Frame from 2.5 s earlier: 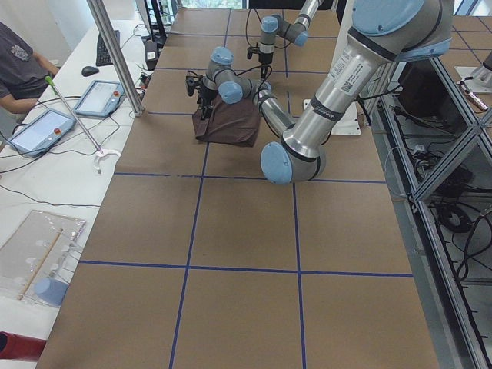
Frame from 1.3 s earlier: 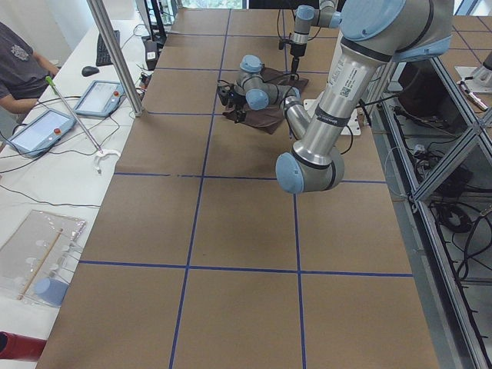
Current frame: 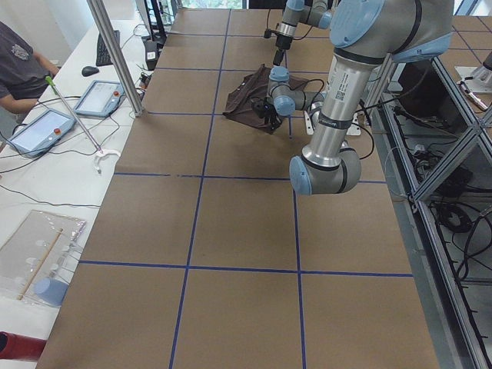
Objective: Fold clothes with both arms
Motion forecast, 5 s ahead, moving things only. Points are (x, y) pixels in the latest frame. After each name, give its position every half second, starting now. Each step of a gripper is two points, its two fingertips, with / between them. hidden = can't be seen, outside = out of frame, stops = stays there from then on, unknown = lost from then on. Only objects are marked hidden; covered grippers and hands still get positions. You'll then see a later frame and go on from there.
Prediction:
dark brown garment: (263, 98) (259, 102) (253, 107) (245, 110) (236, 112) (227, 114) (222, 116) stops
robot's left gripper: (272, 131)/(266, 123) (269, 129)/(269, 128) (253, 129)/(253, 129) (218, 129)/(218, 129) (188, 124)/(188, 124) (180, 123)/(180, 122) (178, 123)/(178, 123) (178, 122)/(176, 112) (192, 122)/(190, 106) (197, 116)/(195, 101) (198, 115)/(196, 100)
robot's right gripper: (273, 74)/(276, 71) (273, 73)/(275, 70) (272, 74)/(275, 71) (271, 75)/(274, 71) (270, 76)/(274, 72) (271, 76)/(274, 73) (270, 77)/(273, 73) (266, 82)/(269, 78) (262, 89)/(263, 80) (263, 95)/(260, 83) (268, 99)/(264, 88)

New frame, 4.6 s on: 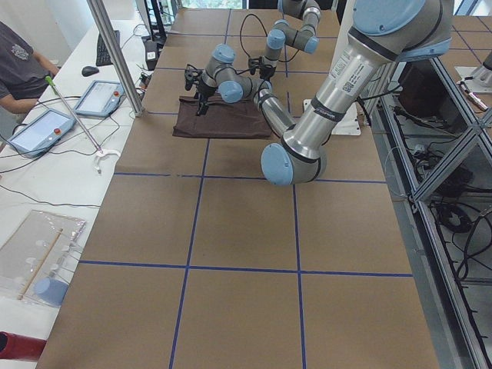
robot's right gripper: (264, 96)/(261, 84) (268, 100)/(264, 88) (267, 100)/(264, 88) (266, 99)/(263, 87) (263, 98)/(260, 86) (259, 92)/(256, 80) (252, 85)/(250, 73) (231, 94)/(229, 83) (219, 98)/(219, 87) (219, 99)/(219, 87) (215, 89)/(214, 78)

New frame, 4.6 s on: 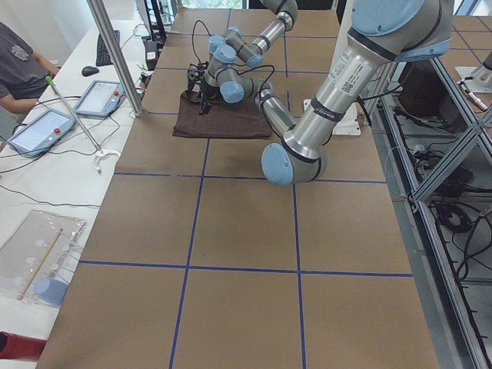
robot's left gripper: (200, 115)/(199, 99) (200, 113)/(199, 97) (201, 111)/(200, 95) (201, 109)/(200, 93) (201, 108)/(203, 91) (203, 107)/(204, 89) stops
robot's right gripper: (219, 98)/(218, 87) (214, 86)/(213, 75) (206, 78)/(205, 68) (196, 84)/(196, 75) (192, 93)/(191, 83) (192, 101)/(193, 91) (191, 103)/(192, 93) (190, 101)/(191, 91) (185, 96)/(187, 86) (185, 94)/(186, 83) (183, 89)/(184, 79)

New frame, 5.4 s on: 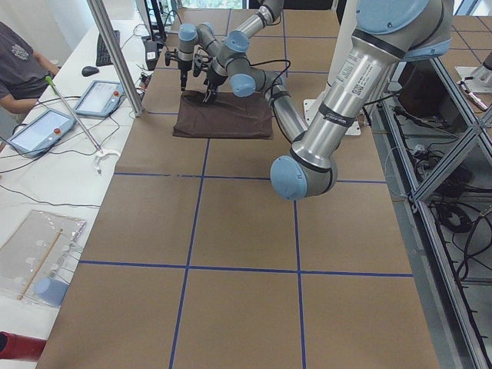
robot's left gripper: (205, 103)/(205, 86) (205, 103)/(205, 85) (205, 102)/(206, 84) (205, 100)/(206, 83) (206, 100)/(207, 82) (236, 108)/(232, 90) (263, 122)/(256, 108) (270, 135)/(262, 124) (270, 139)/(263, 128) (270, 139)/(264, 130) (267, 134)/(267, 134)
robot's right gripper: (183, 91)/(183, 81) (190, 98)/(191, 88) (195, 96)/(194, 85) (197, 91)/(196, 80) (195, 85)/(194, 75) (215, 78)/(215, 70) (231, 71)/(232, 64) stops

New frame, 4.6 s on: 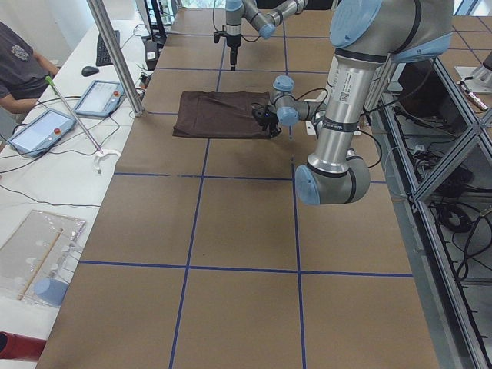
robot's left gripper: (270, 138)/(264, 130) (267, 133)/(267, 133) (268, 128)/(268, 128) (269, 127)/(268, 126) (269, 125)/(268, 125) (268, 124)/(268, 123) stops
robot's right gripper: (234, 72)/(235, 65) (234, 72)/(235, 65) (243, 84)/(247, 77) (255, 96)/(263, 90) (262, 100)/(271, 92) (265, 102)/(273, 94) (265, 102)/(274, 94) (266, 102)/(274, 95) (266, 102)/(273, 96) (267, 102)/(270, 99) (268, 100)/(268, 99)

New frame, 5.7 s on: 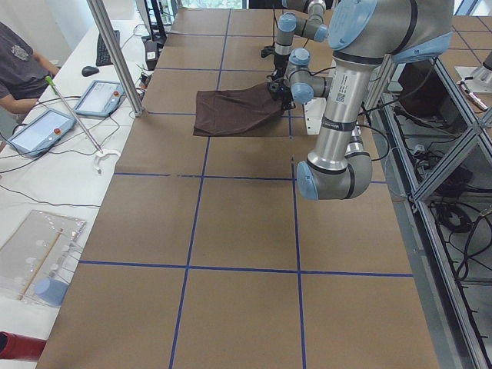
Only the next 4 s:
dark brown garment: (239, 111) (251, 111) (244, 113) (239, 113) (235, 114) stops
robot's left gripper: (283, 110)/(283, 109) (297, 104)/(297, 104) (275, 103)/(275, 102) (240, 112)/(240, 111) (226, 118)/(226, 117) (221, 123)/(220, 123) (205, 133)/(201, 121) (200, 134)/(199, 118) (189, 164)/(195, 147)
robot's right gripper: (277, 89)/(278, 89) (287, 86)/(287, 86) (264, 85)/(264, 84) (233, 90)/(234, 89) (220, 94)/(221, 94) (216, 95)/(220, 94) (202, 93)/(213, 89) (200, 76)/(210, 71) (211, 40)/(215, 32)

